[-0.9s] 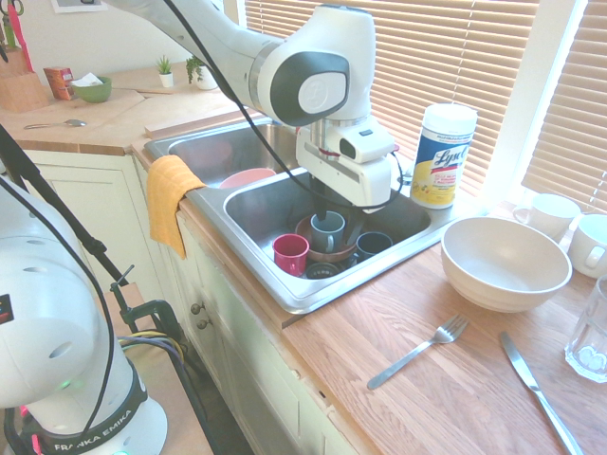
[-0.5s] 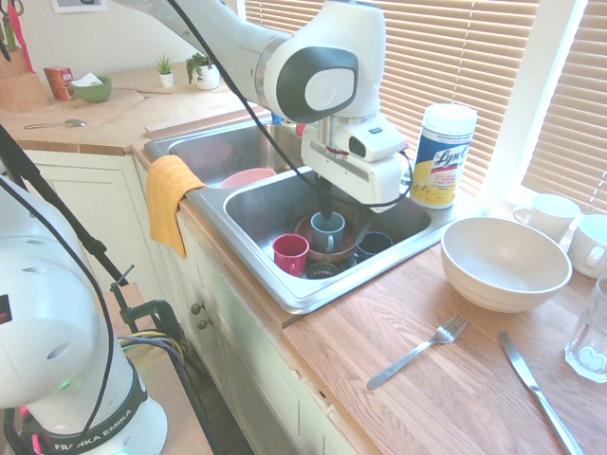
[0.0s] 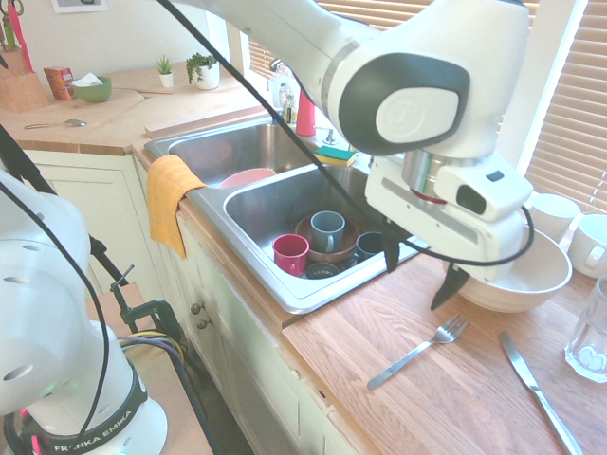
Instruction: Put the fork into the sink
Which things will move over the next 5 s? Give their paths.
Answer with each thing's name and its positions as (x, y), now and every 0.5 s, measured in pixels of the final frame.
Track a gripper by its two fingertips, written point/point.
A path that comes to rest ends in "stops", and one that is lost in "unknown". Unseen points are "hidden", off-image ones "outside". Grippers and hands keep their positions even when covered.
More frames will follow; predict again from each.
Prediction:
silver fork: (420, 350) (420, 350) (420, 350) (418, 346) (408, 329) (399, 312) (358, 247) (336, 220) (330, 241) (329, 258) (329, 264)
gripper: (432, 298)/(391, 265) (448, 349)/(406, 311) (447, 364)/(406, 326) (440, 355)/(412, 331) (431, 346)/(419, 336) (423, 335)/(422, 335) (372, 241)/(372, 241) (339, 210)/(339, 210) (338, 234)/(338, 234) (335, 254)/(335, 254) (331, 266)/(331, 266)

